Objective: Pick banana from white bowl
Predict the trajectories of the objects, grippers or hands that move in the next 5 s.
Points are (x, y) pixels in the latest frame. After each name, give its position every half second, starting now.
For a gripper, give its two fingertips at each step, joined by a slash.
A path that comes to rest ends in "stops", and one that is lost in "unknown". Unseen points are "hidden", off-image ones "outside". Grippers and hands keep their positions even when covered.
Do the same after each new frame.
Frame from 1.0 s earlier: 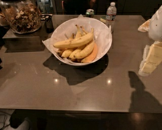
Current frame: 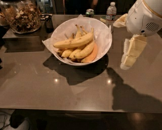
robot gripper: (124, 68)/(114, 25) (110, 63)/(96, 21) (109, 62)/(96, 20) (102, 58)/(89, 21) (93, 54)/(81, 22) (92, 54)/(79, 23) (89, 54)/(76, 25) (85, 54)/(72, 26) (83, 55)/(70, 27) (84, 56)/(72, 29) (82, 55)/(72, 33)

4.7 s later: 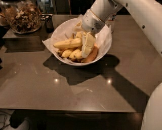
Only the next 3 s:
robot gripper: (84, 57)/(73, 30) (81, 54)/(72, 35) (78, 52)/(72, 40) (78, 50)/(72, 40) (77, 48)/(72, 39) (77, 47)/(72, 39) (79, 45)/(74, 36)

